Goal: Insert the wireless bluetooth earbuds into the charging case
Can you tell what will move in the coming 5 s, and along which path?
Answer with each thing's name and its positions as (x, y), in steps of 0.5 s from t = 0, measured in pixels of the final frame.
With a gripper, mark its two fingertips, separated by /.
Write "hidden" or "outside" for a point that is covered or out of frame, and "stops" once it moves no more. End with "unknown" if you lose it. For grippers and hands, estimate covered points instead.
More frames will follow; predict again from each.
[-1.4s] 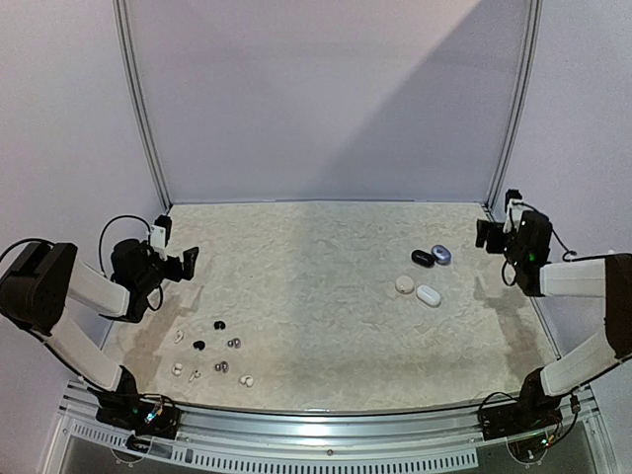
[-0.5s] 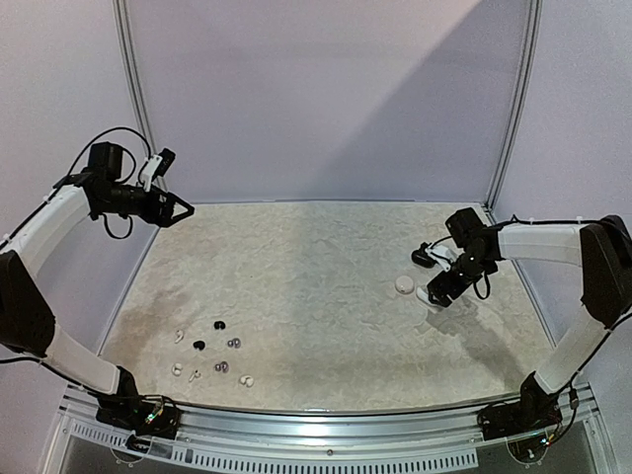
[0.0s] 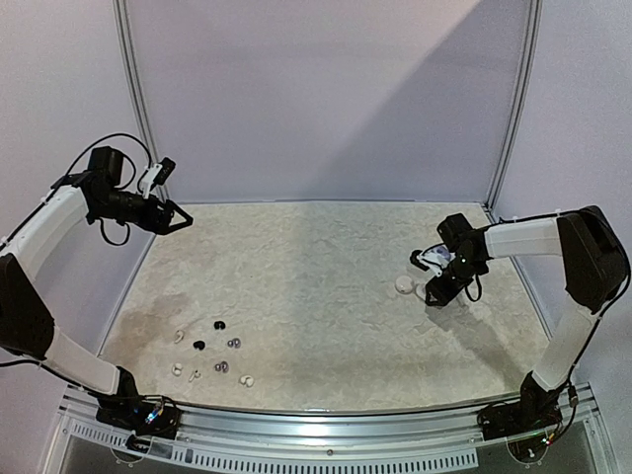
white charging case: (428, 294) hidden hidden hidden hidden (256, 252) (254, 255) (270, 272) (285, 281) (289, 282) (292, 282)
robot's left gripper: (173, 214)/(191, 220) (180, 212)/(192, 216) (235, 227)/(236, 237) (250, 243)/(250, 246) (248, 245)/(247, 248) (246, 247)/(245, 252) (246, 251)/(244, 256) (224, 250)/(221, 273) (184, 345)/(170, 370) (187, 359)/(173, 383) (186, 359)/(175, 379)
robot's right gripper: (428, 302)/(437, 294) (391, 281)/(397, 267) (270, 260)/(274, 240) (263, 258)/(267, 238) (257, 279)/(271, 228) (256, 265)/(263, 235) (253, 261)/(255, 253) (269, 272)/(271, 264) (289, 279)/(292, 271) (294, 284)/(297, 277) (294, 285)/(297, 277)

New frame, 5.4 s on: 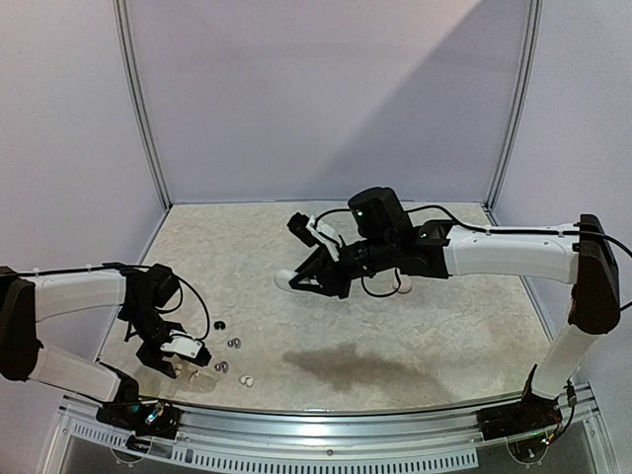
white charging case: (290, 281) (290, 281) (291, 281) (291, 279) (292, 279) (292, 279) (295, 278) (315, 272) (335, 265) (345, 261) (345, 262)
white earbud: (177, 369) (177, 368) (179, 366) (178, 366) (178, 366) (178, 366) (184, 363) (218, 349) (251, 335) (264, 331) (262, 334)
robot's left gripper: (182, 358)/(173, 377) (179, 360)/(172, 374) (182, 352)/(177, 363) (181, 357)/(171, 375) (180, 361)/(173, 376) (181, 363)/(175, 375) (181, 361)/(177, 371) (197, 333)/(194, 341) (262, 318)/(253, 325) (265, 330)/(246, 336) (256, 320)/(237, 331)
robot's right gripper: (293, 283)/(296, 275) (293, 283)/(296, 275) (293, 283)/(296, 275) (294, 280)/(297, 272) (294, 280)/(297, 272) (294, 280)/(297, 272) (295, 281)/(298, 273) (309, 273)/(313, 266) (336, 264)/(340, 257) (348, 263)/(352, 255) (346, 265)/(350, 258)

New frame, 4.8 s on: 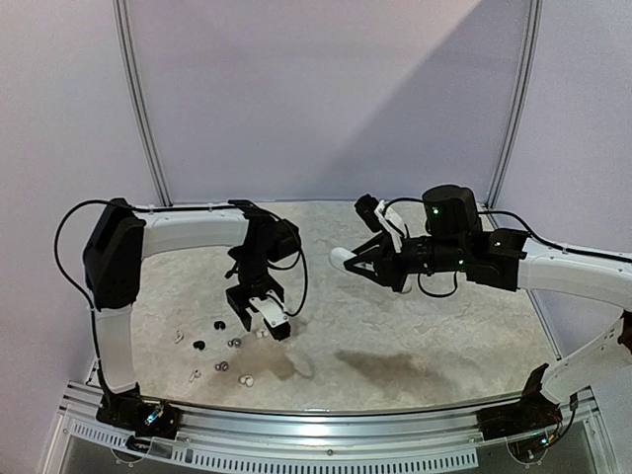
white charging case: (345, 261) (346, 266) (349, 269) (356, 264) (350, 260) (343, 250) (302, 250) (263, 255) (254, 258) (251, 262) (248, 265)
robot's left gripper: (267, 320)/(246, 330) (225, 367)/(213, 373) (243, 376)/(236, 382) (245, 377)/(241, 380) (249, 376)/(245, 381) (259, 362)/(249, 375) (234, 276)/(229, 303) (245, 262)/(238, 278) (247, 252)/(244, 259) (244, 258)/(240, 266) (240, 265)/(236, 273)
robot's right gripper: (347, 264)/(351, 256) (344, 268)/(348, 260) (350, 274)/(355, 267) (358, 268)/(363, 261) (356, 263)/(361, 256) (349, 263)/(354, 256) (309, 244)/(314, 237) (265, 265)/(268, 256) (256, 261)/(259, 252) (254, 264)/(257, 255) (251, 272)/(260, 248)

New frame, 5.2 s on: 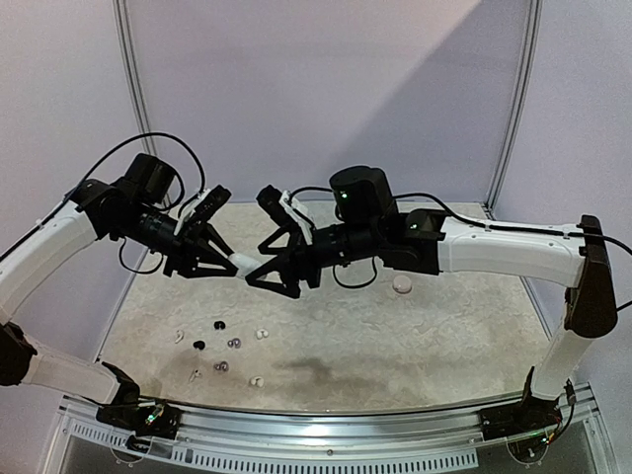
white charging case: (247, 267) (181, 257) (188, 269) (199, 280) (196, 272) (193, 265) (190, 258) (189, 257) (188, 256) (189, 259) (193, 270)
robot's left gripper: (237, 262)/(234, 270) (167, 248)/(170, 257) (199, 282)/(200, 292) (192, 277)/(192, 288) (189, 272)/(189, 283) (189, 264)/(189, 290) (186, 263)/(186, 277) (184, 259)/(183, 273) (184, 259)/(183, 270) (185, 261)/(185, 270) (189, 273)/(190, 284)
robot's right gripper: (249, 279)/(261, 249) (229, 230)/(248, 202) (219, 260)/(231, 229) (208, 280)/(213, 252) (208, 280)/(209, 271) (203, 273)/(204, 264) (200, 267)/(201, 258) (199, 266)/(201, 256) (199, 266)/(201, 257) (199, 272)/(203, 250) (201, 274)/(207, 250)

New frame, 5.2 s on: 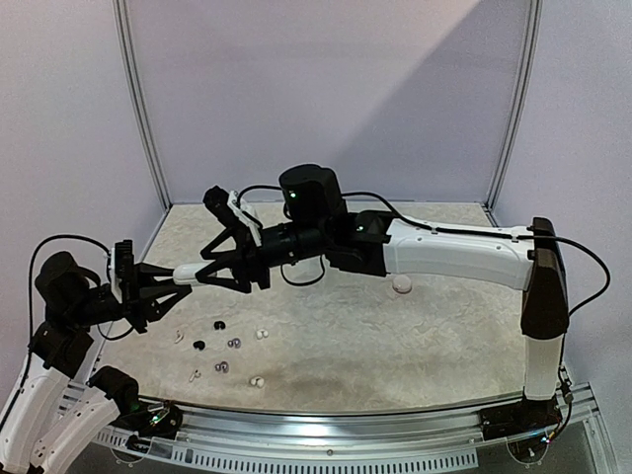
white charging case: (195, 274) (196, 279) (196, 273) (196, 262) (181, 246) (173, 240) (167, 238) (163, 237) (161, 236) (161, 237) (172, 253)
robot's left gripper: (188, 276)/(190, 287) (189, 282)/(191, 294) (190, 276)/(191, 285) (188, 266)/(190, 273) (176, 255)/(180, 259) (165, 245)/(169, 249) (157, 244)/(161, 250) (156, 245)/(161, 250) (156, 245)/(160, 251) (155, 246)/(160, 251) (164, 250)/(167, 258)
robot's right gripper: (200, 275)/(206, 253) (200, 265)/(207, 246) (201, 264)/(209, 244) (212, 243)/(224, 226) (255, 273)/(269, 262) (261, 338)/(274, 326) (257, 368)/(265, 360) (256, 379)/(263, 371) (254, 384)/(261, 376) (257, 393)/(260, 389) (256, 363)/(259, 358)

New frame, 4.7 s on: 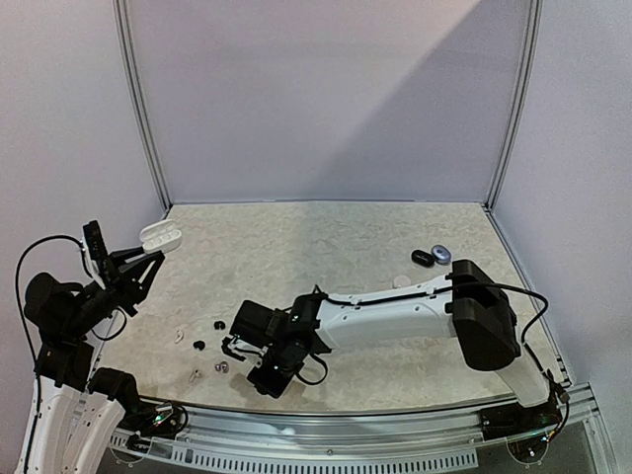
white charging case: (161, 238) (182, 266) (197, 288) (199, 289) (198, 287) (197, 287) (198, 286) (199, 284) (199, 282) (197, 277) (187, 263)
white earbud: hidden hidden (206, 274) (205, 285) (204, 287) (203, 287) (203, 287) (201, 285) (202, 281) (204, 277) (198, 264)
robot's left gripper: (156, 247)/(161, 253) (178, 265)/(180, 274) (191, 289)/(191, 302) (193, 286)/(193, 299) (192, 287)/(191, 300) (192, 286)/(191, 299) (192, 286)/(192, 298) (192, 285)/(192, 298) (192, 283)/(192, 294) (192, 283)/(192, 294) (183, 268)/(182, 278)
robot's right gripper: (261, 391)/(264, 387) (238, 306)/(240, 299) (205, 276)/(206, 268) (211, 293)/(211, 285) (211, 289)/(211, 281) (209, 293)/(210, 276) (208, 289)/(208, 272) (205, 285)/(206, 269) (204, 289)/(205, 267) (191, 269)/(196, 239) (232, 244)/(250, 211)

